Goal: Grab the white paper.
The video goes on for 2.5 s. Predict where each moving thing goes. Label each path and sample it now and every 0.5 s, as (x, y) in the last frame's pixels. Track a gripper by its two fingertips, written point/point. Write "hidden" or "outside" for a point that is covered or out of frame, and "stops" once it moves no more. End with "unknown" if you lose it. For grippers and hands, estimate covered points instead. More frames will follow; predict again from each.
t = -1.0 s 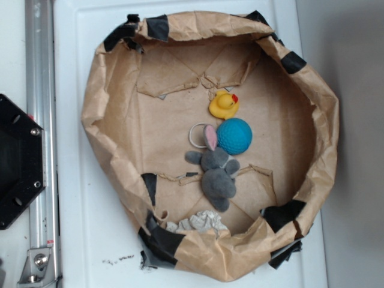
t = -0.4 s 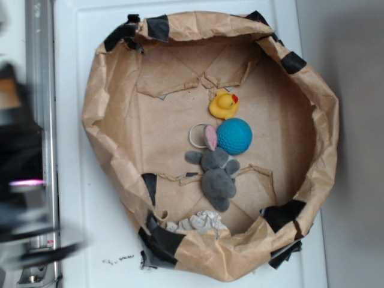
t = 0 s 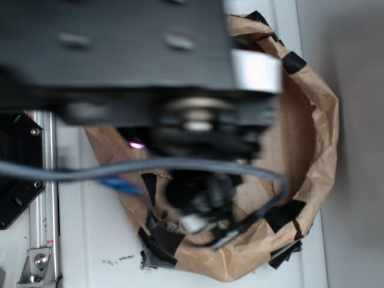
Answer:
crumpled white paper: (198, 227) (198, 227) (198, 227) (192, 230) (182, 233) (183, 190)
black robot gripper: (139, 147)/(182, 205) (176, 170)/(222, 208) (179, 203)/(219, 227) (171, 225)/(201, 243) (170, 229)/(187, 238) (181, 169)/(199, 173)

